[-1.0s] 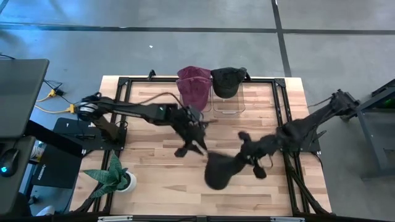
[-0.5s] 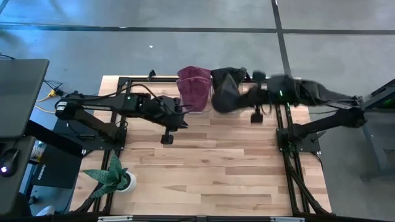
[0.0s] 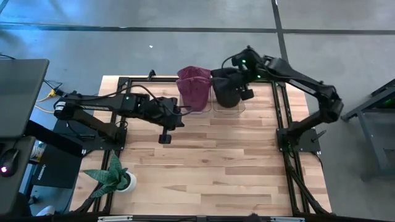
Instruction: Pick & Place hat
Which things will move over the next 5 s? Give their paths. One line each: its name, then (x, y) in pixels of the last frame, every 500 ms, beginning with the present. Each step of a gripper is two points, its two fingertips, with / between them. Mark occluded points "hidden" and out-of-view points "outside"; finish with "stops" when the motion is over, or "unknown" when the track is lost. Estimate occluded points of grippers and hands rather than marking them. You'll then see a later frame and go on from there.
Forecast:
robot's left gripper: (184, 125)/(184, 125) (184, 126)/(184, 126) (191, 125)/(191, 125) (197, 124)/(197, 124) (198, 117)/(198, 117) (176, 117)/(176, 118) (163, 122)/(163, 122) (160, 124)/(160, 124) (156, 123)/(156, 123) (156, 123)/(156, 123) (157, 128)/(157, 128)
robot's right gripper: (231, 83)/(231, 82) (231, 81)/(231, 78) (229, 82)/(231, 73) (231, 107)/(232, 103) (233, 82)/(233, 81) (231, 118)/(231, 118) (247, 136)/(247, 136) (251, 135)/(251, 135) stops

